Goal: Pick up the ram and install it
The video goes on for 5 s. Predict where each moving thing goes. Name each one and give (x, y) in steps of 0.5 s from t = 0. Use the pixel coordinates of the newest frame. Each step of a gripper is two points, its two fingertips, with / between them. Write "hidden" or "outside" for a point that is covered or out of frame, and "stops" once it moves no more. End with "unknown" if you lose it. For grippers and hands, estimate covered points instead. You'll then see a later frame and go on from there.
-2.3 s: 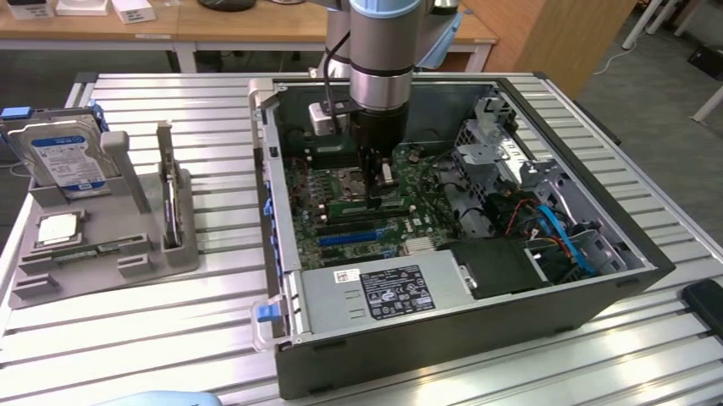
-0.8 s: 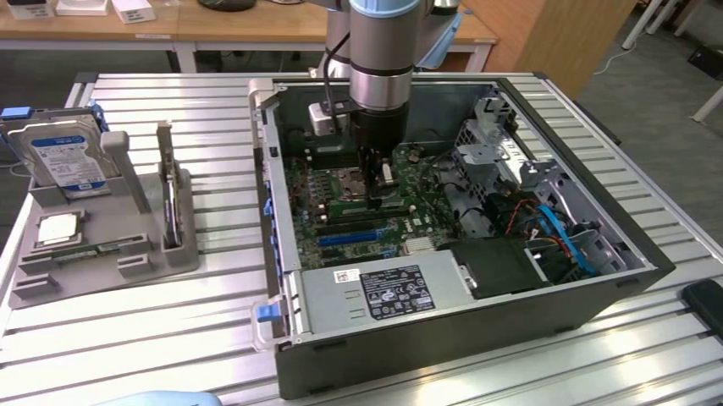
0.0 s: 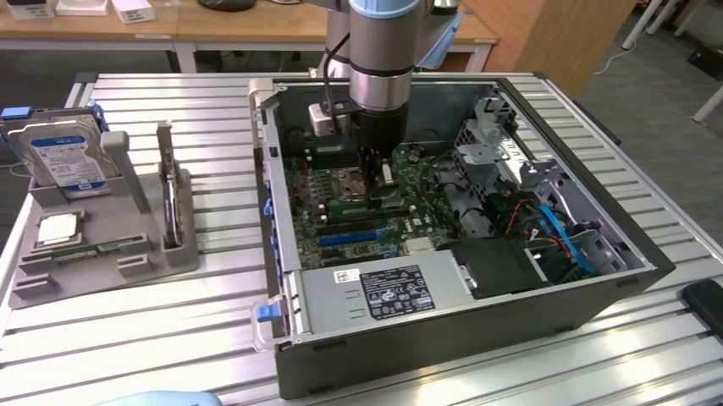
gripper: (370, 205)/(371, 206) (370, 206)/(371, 207) (370, 207)/(370, 208) (370, 207)/(370, 208) (370, 207)/(371, 208) (369, 204)/(372, 211) (368, 202)/(372, 211) (369, 197)/(374, 206) (371, 190)/(375, 199) (372, 185)/(377, 194) (373, 184)/(377, 193)

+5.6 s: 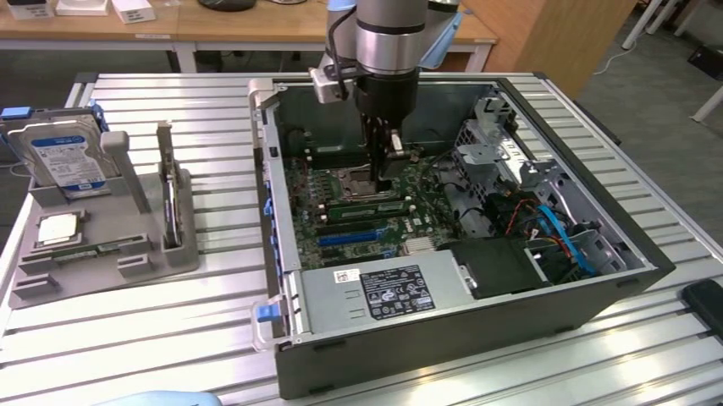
gripper: (374, 180)/(379, 189) (374, 180)/(379, 189) (374, 180)/(379, 189) (374, 180)/(379, 189) (376, 183)/(377, 186) (377, 185)/(377, 185) (387, 184)/(387, 184) (398, 183)/(398, 183) (402, 183)/(403, 184) (402, 187)/(402, 187) (402, 191)/(402, 191)

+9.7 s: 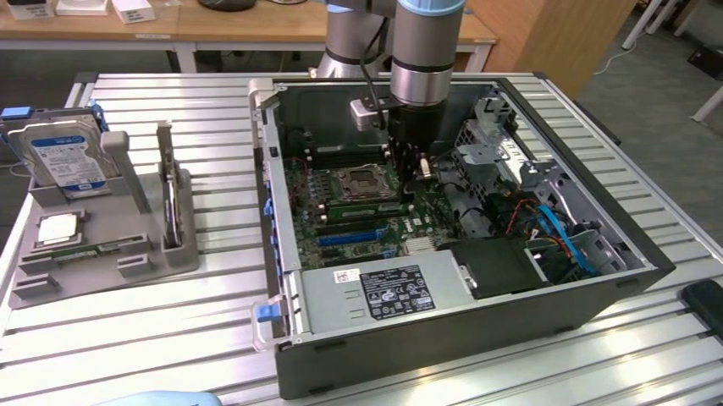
gripper: (402, 200)/(402, 200) (402, 200)/(402, 201) (401, 202)/(401, 202) (401, 202)/(401, 202) (401, 199)/(401, 199) (400, 199)/(400, 199) (389, 200)/(389, 200) (378, 201)/(378, 201) (368, 202)/(369, 202) (361, 202)/(361, 202) (355, 202)/(355, 202)

